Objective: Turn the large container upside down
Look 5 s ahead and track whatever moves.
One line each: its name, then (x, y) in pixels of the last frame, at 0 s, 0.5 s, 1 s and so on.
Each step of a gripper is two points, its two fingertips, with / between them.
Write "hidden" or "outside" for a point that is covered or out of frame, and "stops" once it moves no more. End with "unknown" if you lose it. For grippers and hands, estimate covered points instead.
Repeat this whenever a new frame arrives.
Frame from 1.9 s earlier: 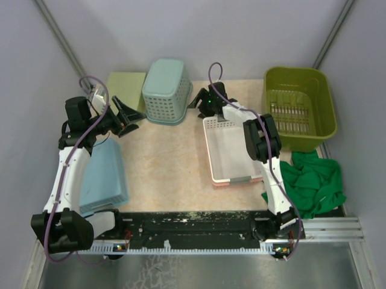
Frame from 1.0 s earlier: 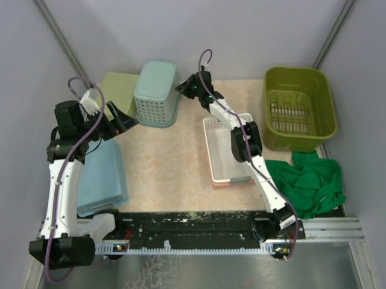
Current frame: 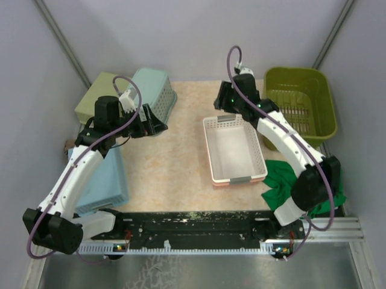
white perforated basket: (234, 149) (234, 149) (234, 149) (227, 156) (216, 159) (205, 138) (218, 119) (231, 100) (225, 99) (215, 101) (192, 96)
pink perforated basket: (234, 152) (234, 152) (234, 152) (226, 160) (211, 170) (202, 168) (203, 167) (203, 166) (204, 165) (193, 165) (189, 164)
robot's left gripper: (152, 129)/(167, 127) (156, 130)/(170, 127) (157, 131)/(171, 128) (156, 131)/(170, 128) (151, 129)/(167, 126) (149, 127)/(165, 125) (151, 128)/(166, 126) (178, 150)/(192, 149) (181, 160)/(196, 160) (167, 169)/(184, 171) (157, 142)/(176, 143)
robot's right gripper: (215, 103)/(226, 105) (209, 146)/(223, 146) (208, 152)/(211, 152) (201, 160)/(201, 160) (198, 155)/(198, 155) (199, 132)/(200, 132) (214, 94)/(215, 95) (227, 90)/(228, 90) (226, 91)/(227, 91) (217, 90)/(217, 90) (195, 84)/(196, 84)

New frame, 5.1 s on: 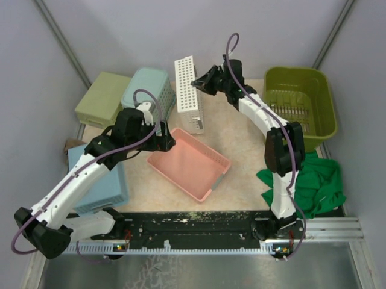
white perforated basket: (189, 95) (197, 95) (205, 97) (207, 104) (212, 108) (210, 108) (204, 106) (195, 104) stops
robot's left gripper: (156, 141)/(175, 142) (154, 137)/(173, 137) (156, 136)/(175, 136) (159, 135)/(178, 136) (159, 136)/(178, 137) (160, 137)/(179, 138) (162, 138)/(180, 139) (162, 140)/(180, 141) (169, 153)/(188, 153) (171, 150)/(190, 149) (168, 144)/(187, 140)
robot's right gripper: (193, 84)/(193, 85) (200, 85)/(200, 86) (219, 88)/(220, 90) (225, 92)/(234, 101) (221, 98)/(232, 105) (203, 99)/(216, 105) (228, 105)/(241, 112) (197, 105)/(210, 110) (230, 114)/(246, 118) (221, 147)/(236, 144) (212, 153)/(226, 148)

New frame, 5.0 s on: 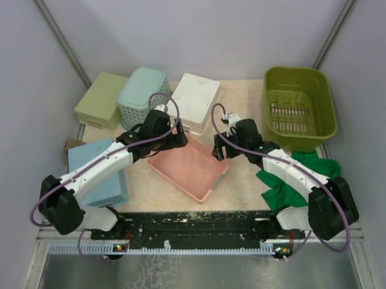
pink perforated basket: (189, 164) (189, 164) (189, 164) (188, 164) (188, 164) (190, 164) (190, 166) (180, 164) (169, 170) (164, 177) (168, 182)
robot's left gripper: (168, 144)/(187, 140) (159, 140)/(178, 136) (161, 143)/(179, 142) (149, 139)/(169, 137) (127, 138)/(145, 129) (131, 138)/(149, 130) (135, 141)/(152, 133) (136, 130)/(152, 121) (130, 120)/(146, 112) (124, 118)/(140, 111) (125, 118)/(141, 111)
robot's right gripper: (212, 153)/(226, 148) (205, 153)/(218, 146) (205, 153)/(218, 146) (194, 159)/(208, 149) (172, 183)/(185, 170) (179, 185)/(183, 180) (182, 187)/(183, 186) (186, 173)/(187, 173) (177, 172)/(177, 172) (170, 172)/(170, 172) (174, 171)/(174, 171)

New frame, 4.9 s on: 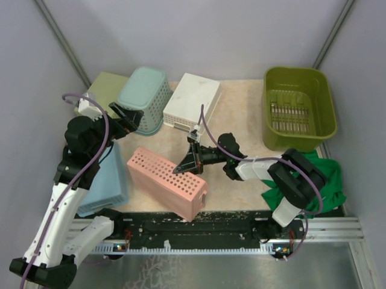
pink perforated basket: (168, 183) (171, 179) (169, 178) (171, 177) stops
large olive green container: (299, 108) (299, 108) (299, 108) (299, 108) (299, 108) (299, 108) (299, 108) (287, 106) (235, 99) (233, 98) (244, 110)
robot's left gripper: (125, 118)/(141, 111) (125, 118)/(142, 111) (125, 118)/(141, 111) (124, 120)/(141, 112) (153, 130)/(172, 130) (172, 141)/(191, 145) (172, 149)/(190, 153) (170, 150)/(188, 155) (165, 146)/(184, 150) (161, 143)/(181, 147) (162, 143)/(181, 147)
robot's right gripper: (174, 171)/(174, 172) (180, 164)/(180, 164) (183, 162)/(185, 166) (187, 151)/(199, 154) (222, 132)/(240, 133) (265, 110)/(290, 114) (258, 105)/(276, 106) (257, 104)/(258, 104) (232, 89)/(233, 90) (251, 87)/(251, 88) (272, 106)/(267, 112)

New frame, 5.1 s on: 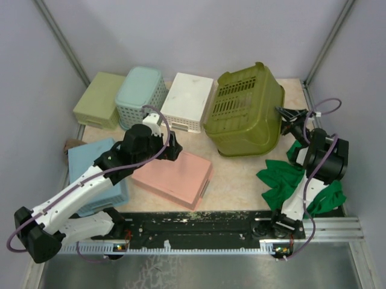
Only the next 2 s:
large olive green container: (245, 111) (248, 117) (250, 121) stops
robot's left gripper: (162, 143)/(181, 147) (164, 144)/(183, 148) (167, 145)/(186, 150) (161, 133)/(182, 134) (162, 130)/(183, 132)
robot's right gripper: (275, 107)/(269, 115) (282, 101)/(285, 117) (289, 125)/(302, 141) (277, 102)/(302, 112) (280, 128)/(304, 139)

